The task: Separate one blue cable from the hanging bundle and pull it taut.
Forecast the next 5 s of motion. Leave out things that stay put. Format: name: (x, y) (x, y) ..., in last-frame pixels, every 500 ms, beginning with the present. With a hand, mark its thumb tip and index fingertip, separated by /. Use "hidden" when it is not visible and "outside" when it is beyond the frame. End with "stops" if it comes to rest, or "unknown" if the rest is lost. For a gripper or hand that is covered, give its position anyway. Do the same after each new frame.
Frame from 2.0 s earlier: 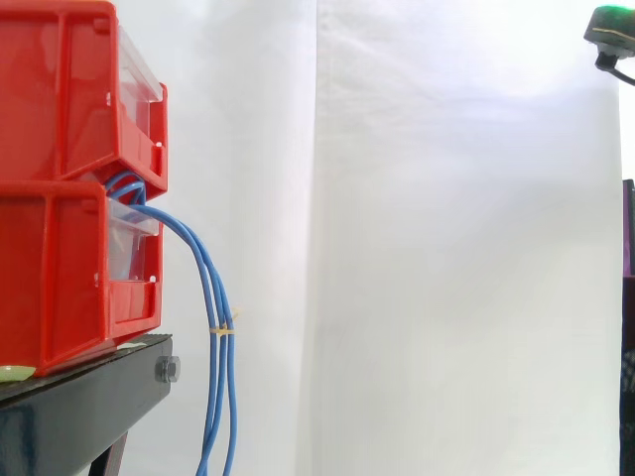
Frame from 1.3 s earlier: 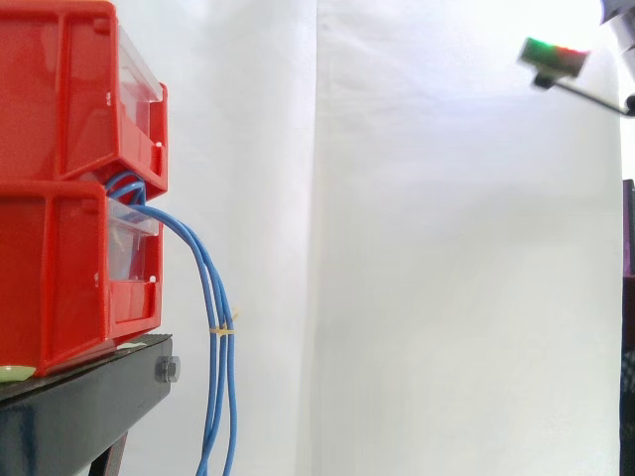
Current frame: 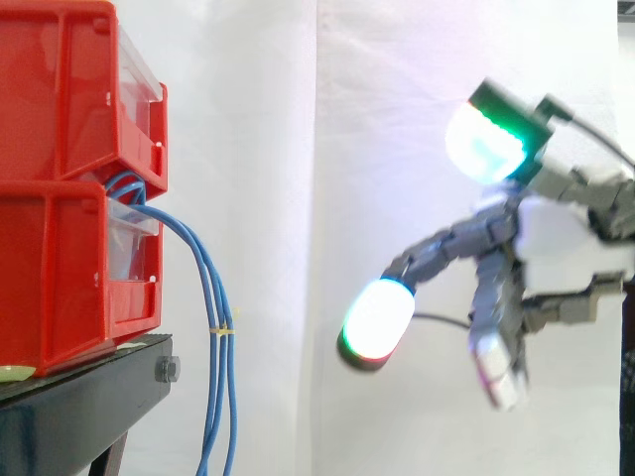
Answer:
blue cable bundle: (217, 307) (217, 307) (217, 307) (220, 306) (224, 303) (228, 300) (231, 299) (238, 297) (254, 291) (268, 288) (284, 285)
five-fingered robot hand: (478, 145)/(374, 327) (408, 171)/(296, 351) (339, 198)/(217, 374) (306, 196)/(186, 378) (298, 175)/(186, 367) (290, 155)/(186, 357) (290, 154)/(190, 363) (294, 159)/(203, 371) (312, 177)/(249, 389) (316, 166)/(265, 373) (311, 138)/(260, 330)

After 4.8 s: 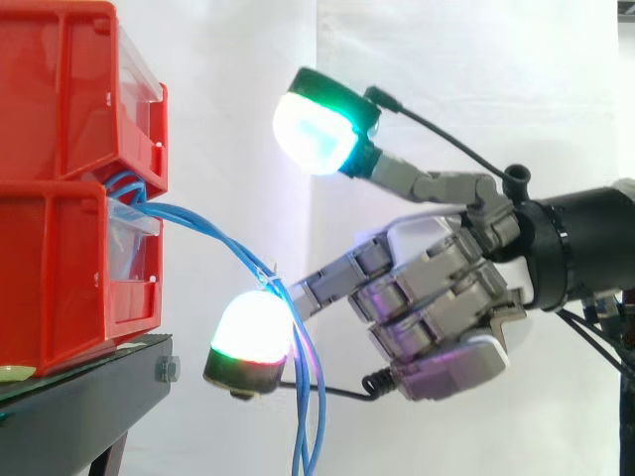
blue cable bundle: (278, 287) (294, 282) (304, 274) (305, 259) (316, 249) (334, 247) (330, 230) (325, 214) (325, 200) stops
five-fingered robot hand: (308, 135)/(251, 334) (316, 143)/(275, 323) (317, 148)/(286, 304) (310, 144)/(278, 269) (317, 146)/(281, 248) (336, 157)/(303, 254) (329, 117)/(293, 218) (322, 76)/(284, 182) (314, 55)/(278, 159) (315, 51)/(276, 174) (308, 65)/(272, 187)

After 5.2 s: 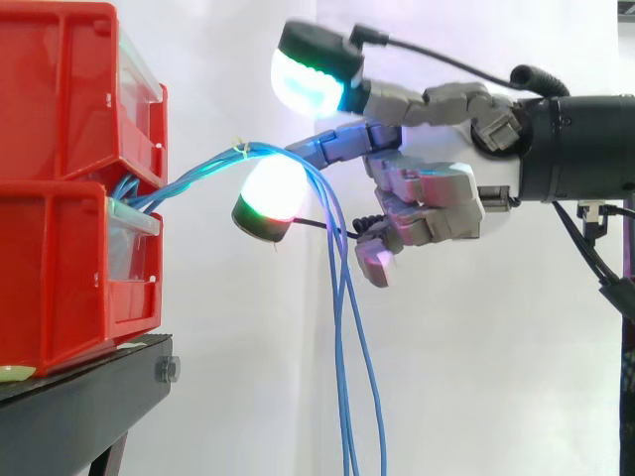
blue cable bundle: (326, 206) (325, 211) (328, 223) (325, 238) (321, 238) (314, 240) (305, 242) (308, 245) (329, 243) (341, 242) (337, 258)
five-fingered robot hand: (301, 85)/(272, 193) (306, 144)/(273, 205) (317, 154)/(281, 220) (329, 221)/(287, 248) (325, 226)/(279, 250) (314, 240)/(270, 255) (305, 258)/(266, 263) (314, 268)/(271, 272) (337, 280)/(286, 267) (363, 286)/(305, 273) (394, 309)/(334, 308)

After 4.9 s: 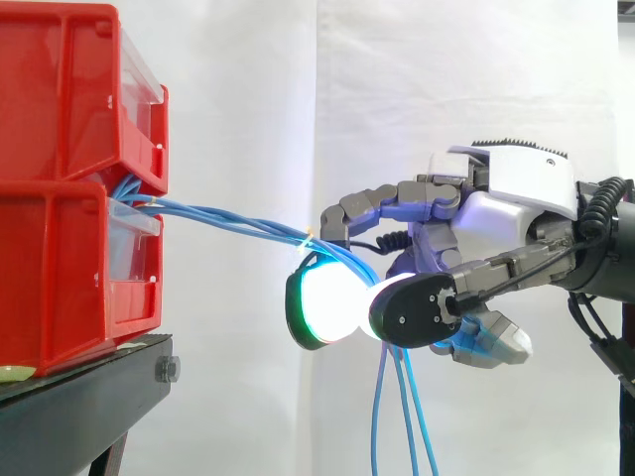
blue cable bundle: (337, 256) (338, 268) (338, 281) (338, 294) (347, 276) (357, 258) (365, 240) (370, 232) (372, 240) (372, 250) (375, 261)
five-fingered robot hand: (390, 306)/(330, 304) (408, 320)/(349, 324) (426, 334)/(367, 343) (443, 347)/(386, 363) (443, 330)/(387, 348) (443, 313)/(389, 334) (442, 285)/(387, 309) (437, 236)/(386, 290) (437, 222)/(392, 299) (449, 273)/(400, 311) (459, 286)/(409, 322)

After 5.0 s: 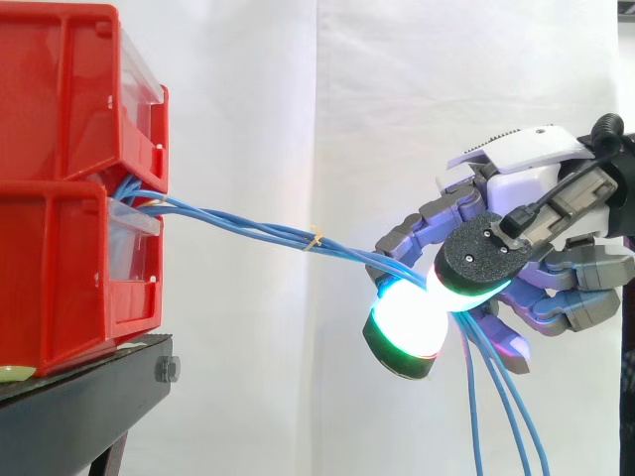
blue cable bundle: (375, 261) (379, 259) (380, 258) (380, 253) (380, 251) (380, 249) (383, 246) (387, 240) (387, 228) (387, 232) (380, 243)
five-fingered robot hand: (459, 286)/(409, 322) (440, 216)/(411, 319) (452, 259)/(411, 318) (457, 237)/(411, 315) (450, 259)/(412, 313) (471, 274)/(414, 310) (433, 218)/(412, 307) (454, 248)/(409, 297) (414, 168)/(403, 283) (423, 213)/(399, 277) (416, 171)/(395, 272)

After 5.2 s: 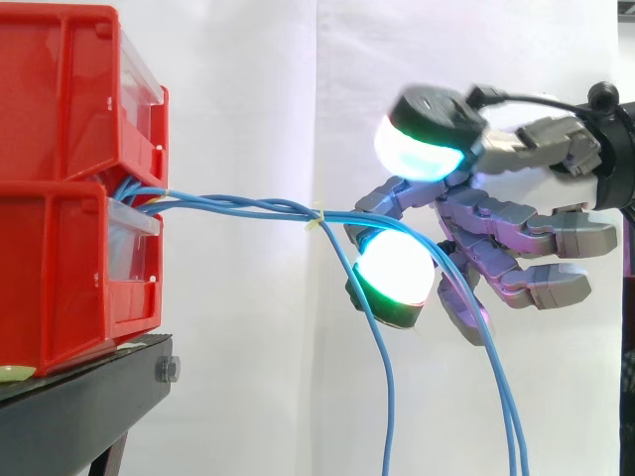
blue cable bundle: (377, 248) (377, 250) (375, 235) (369, 229) (376, 231) (376, 229) (380, 219) (382, 211) (380, 209) stops
five-fingered robot hand: (413, 154)/(394, 271) (416, 211)/(394, 272) (446, 199)/(392, 237) (397, 161)/(386, 227) (447, 213)/(386, 228) (392, 93)/(386, 227) (395, 73)/(383, 200) (398, 71)/(381, 181) (404, 95)/(381, 178) (407, 109)/(380, 176) (407, 107)/(378, 175)

